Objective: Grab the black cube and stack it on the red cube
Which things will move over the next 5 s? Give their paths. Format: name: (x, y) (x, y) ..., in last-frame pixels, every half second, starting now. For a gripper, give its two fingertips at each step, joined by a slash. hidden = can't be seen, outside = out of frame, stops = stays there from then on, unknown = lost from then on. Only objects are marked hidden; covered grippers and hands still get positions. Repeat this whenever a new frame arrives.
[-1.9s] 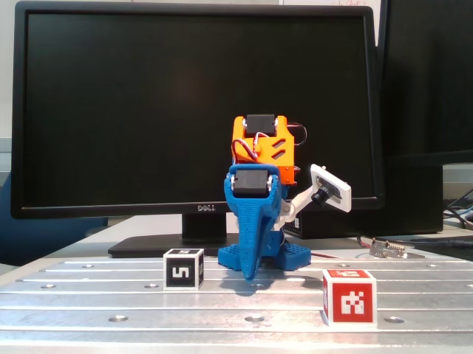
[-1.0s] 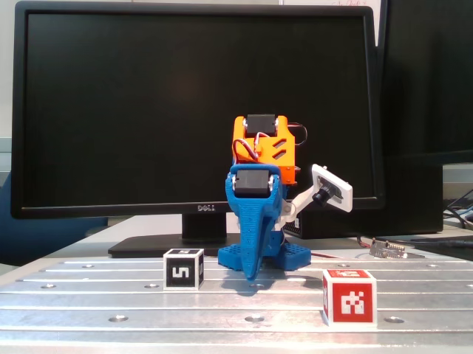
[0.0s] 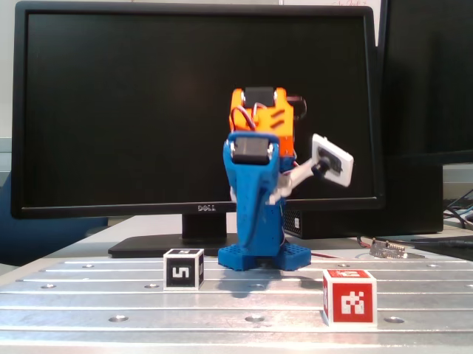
blue robot gripper: (243, 247)/(247, 248) (198, 231)/(203, 230) (171, 224)/(177, 222) (171, 231)/(177, 228) (179, 235)/(186, 233) (183, 244)/(189, 241) (183, 251)/(190, 249) (181, 253)/(189, 251) (180, 261)/(190, 258) (180, 269)/(191, 265) (180, 276)/(191, 271)

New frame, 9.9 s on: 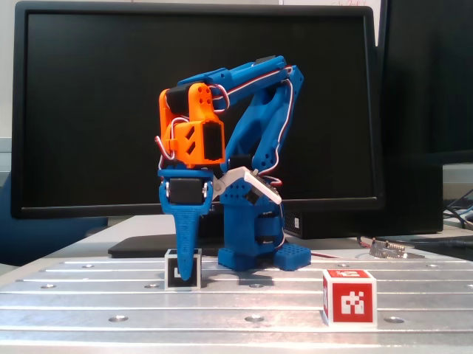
black cube with white markers: (183, 269) (183, 269) (189, 244) (227, 228) (301, 225) (315, 246) (333, 222) (345, 226) (351, 230) (350, 232) (347, 241)
blue robot gripper: (186, 280)/(190, 275) (186, 280)/(190, 275) (195, 252)/(190, 248) (240, 236)/(219, 231) (327, 232)/(280, 228) (342, 256)/(293, 250) (362, 231)/(312, 230) (373, 235)/(320, 234) (378, 238)/(323, 238) (378, 242)/(322, 240) (375, 250)/(319, 248)

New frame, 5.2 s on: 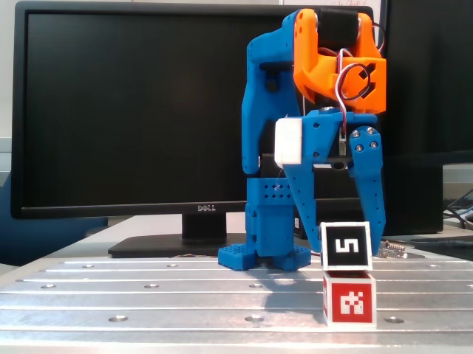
blue robot gripper: (375, 255)/(318, 252) (375, 257)/(319, 254) (383, 254)/(319, 253) (405, 223)/(312, 230) (361, 169)/(273, 178) (287, 184)/(243, 188) (257, 223)/(253, 212) (250, 237)/(252, 228) (236, 241)/(242, 239) (239, 249)/(243, 254) (240, 271)/(244, 270)

